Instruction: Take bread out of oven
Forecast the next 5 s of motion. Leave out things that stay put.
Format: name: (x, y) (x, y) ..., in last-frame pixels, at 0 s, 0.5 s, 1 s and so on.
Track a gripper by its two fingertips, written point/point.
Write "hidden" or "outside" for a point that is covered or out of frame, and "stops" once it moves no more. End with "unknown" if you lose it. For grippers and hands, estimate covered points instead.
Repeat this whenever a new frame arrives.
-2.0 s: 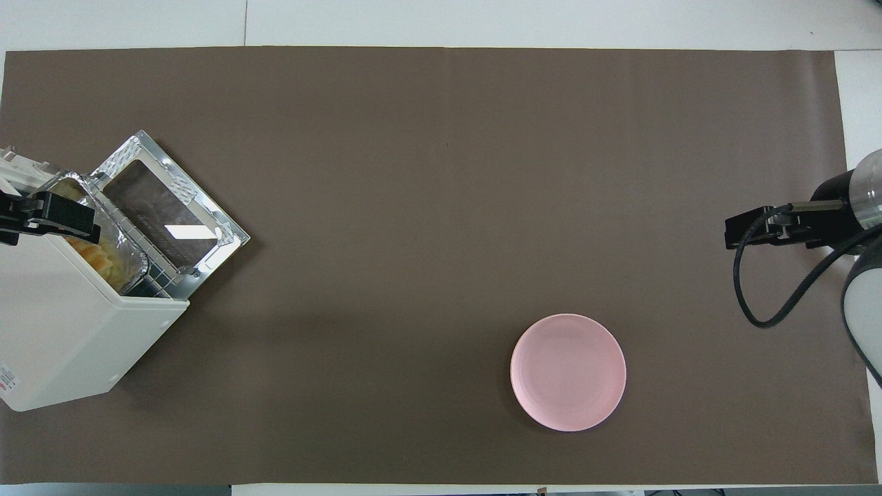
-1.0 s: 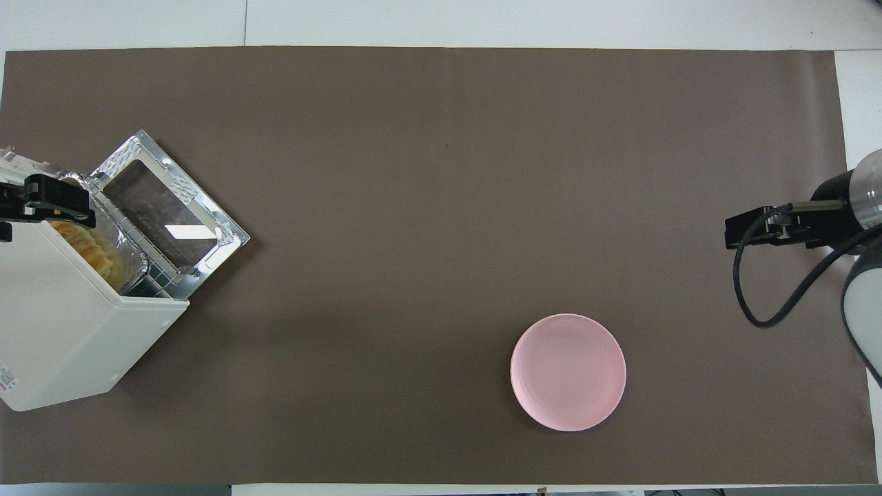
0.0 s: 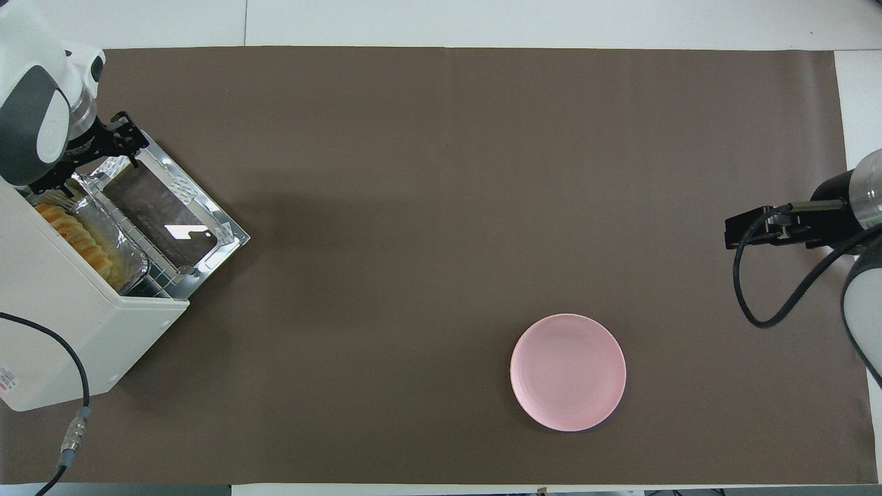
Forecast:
aluminium foil tray: (87, 236) (87, 236) (87, 235) (104, 226) (169, 200) (308, 189) (389, 210) (420, 235) (425, 244) stops
golden ridged bread: (80, 242) (80, 242) (80, 242) (97, 229) (164, 192) (296, 179) (376, 201) (408, 224) (412, 233) stops
robot's left gripper: (126, 160)/(64, 187) (143, 186)/(89, 215) (154, 203)/(106, 235) (143, 221)/(134, 227) (207, 172)/(206, 172) (362, 199)/(362, 200) (435, 234)/(434, 235) (455, 244)/(446, 245) (450, 211)/(399, 222) (228, 145)/(165, 179) (89, 251)/(6, 268)
robot's right gripper: (807, 239)/(731, 240) (807, 239)/(731, 240) (807, 239)/(731, 240) (807, 239)/(731, 240) (807, 239)/(731, 240) (807, 239)/(731, 240) (807, 239)/(731, 240) (807, 239)/(731, 240) (807, 239)/(731, 240) (806, 243)/(731, 244) (729, 238)/(662, 252)

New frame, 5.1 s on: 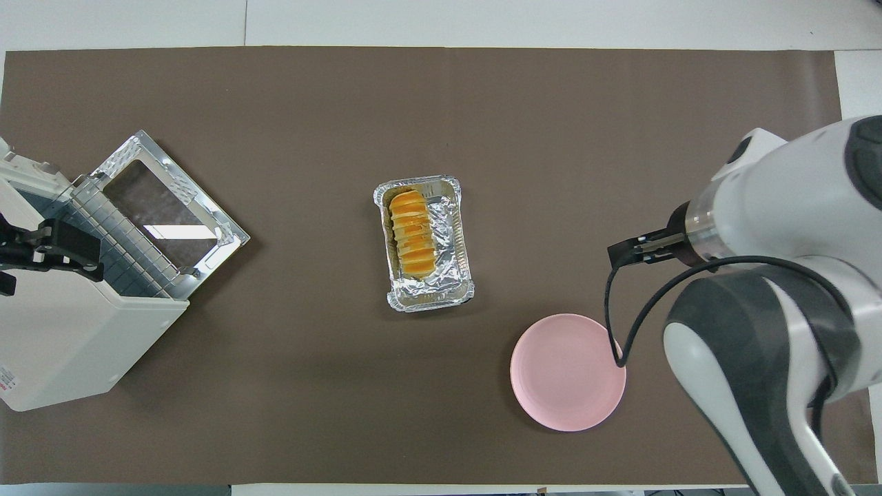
aluminium foil tray: (425, 244) (425, 244) (425, 244) (425, 243) (433, 234) (507, 212) (559, 203) (555, 213) stops
golden ridged bread: (412, 233) (412, 233) (412, 233) (414, 233) (423, 224) (493, 203) (543, 194) (540, 204) stops
robot's left gripper: (93, 269)/(9, 284) (94, 275)/(11, 287) (103, 271)/(22, 281) stops
robot's right gripper: (684, 242)/(621, 256) (530, 247)/(477, 261) (501, 248)/(452, 254) (481, 258)/(456, 258) (468, 258)/(467, 258) (555, 217)/(554, 217) (593, 233)/(592, 233) (596, 220)/(562, 222) (576, 217)/(529, 218) (573, 215)/(531, 215) (562, 218)/(524, 217)

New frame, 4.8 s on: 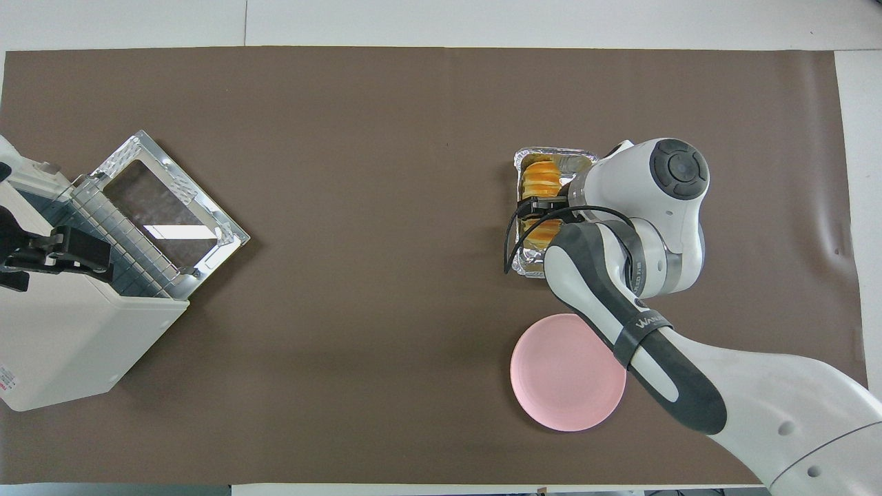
golden ridged bread: (540, 204) (541, 205) (553, 228) (579, 307) (577, 356) (568, 364) stops
robot's right gripper: (567, 215)/(525, 214) (552, 219)/(535, 218) (557, 230)/(551, 230) (586, 329)/(581, 330) (581, 371)/(576, 372) (570, 381)/(565, 382) (577, 383)/(561, 385) (595, 374)/(542, 377) (661, 284)/(599, 287) (772, 207)/(698, 212) (802, 207)/(727, 209)

